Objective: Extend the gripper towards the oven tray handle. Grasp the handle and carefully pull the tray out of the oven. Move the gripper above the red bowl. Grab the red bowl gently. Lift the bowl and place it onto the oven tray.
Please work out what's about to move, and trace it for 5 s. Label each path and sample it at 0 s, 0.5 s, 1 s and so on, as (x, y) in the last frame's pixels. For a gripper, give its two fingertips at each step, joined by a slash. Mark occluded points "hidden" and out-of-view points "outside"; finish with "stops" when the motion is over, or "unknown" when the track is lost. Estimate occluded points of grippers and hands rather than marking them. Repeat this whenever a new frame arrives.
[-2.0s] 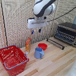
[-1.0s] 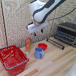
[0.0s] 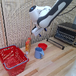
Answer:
gripper: (46, 31)/(41, 36) (48, 31)/(45, 36) (52, 30)/(49, 36) (56, 31)/(53, 37) (59, 31)/(56, 36) (63, 31)/(59, 36) (67, 32)/(63, 37) (68, 34)/(64, 38) (67, 35)/(64, 39) (66, 35)/(66, 36) (66, 35)/(66, 36)

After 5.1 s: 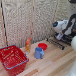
dark metal oven tray: (69, 34) (68, 34) (65, 36) (64, 37) stops
gripper: (66, 35)/(66, 35) (64, 36)/(64, 36) (60, 38)/(60, 38) (60, 38)/(59, 40) (59, 35)/(56, 39) (58, 33)/(54, 38) (60, 33)/(55, 37) (60, 34)/(55, 37) (59, 36)/(52, 39) (56, 39)/(50, 41) (53, 42)/(47, 43)

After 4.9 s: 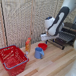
red bowl: (43, 47) (43, 47) (43, 47) (43, 47) (43, 46) (43, 43) (43, 40) (45, 37) (47, 33) (50, 29) (56, 28)
gripper: (54, 41)/(48, 43) (51, 44)/(45, 45) (51, 45)/(45, 46) (50, 46)/(46, 47) (48, 47)/(47, 47) (47, 45)/(47, 45) (48, 41)/(48, 41) (49, 36)/(49, 36) (51, 32)/(50, 32) (55, 30)/(55, 30) (62, 27)/(61, 27)

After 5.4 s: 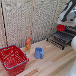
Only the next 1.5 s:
red bowl: (61, 28) (61, 31) (61, 33) (61, 35)
gripper: (67, 28)/(67, 28) (67, 32)/(67, 32) (67, 33)/(66, 33) (68, 34)/(65, 33)

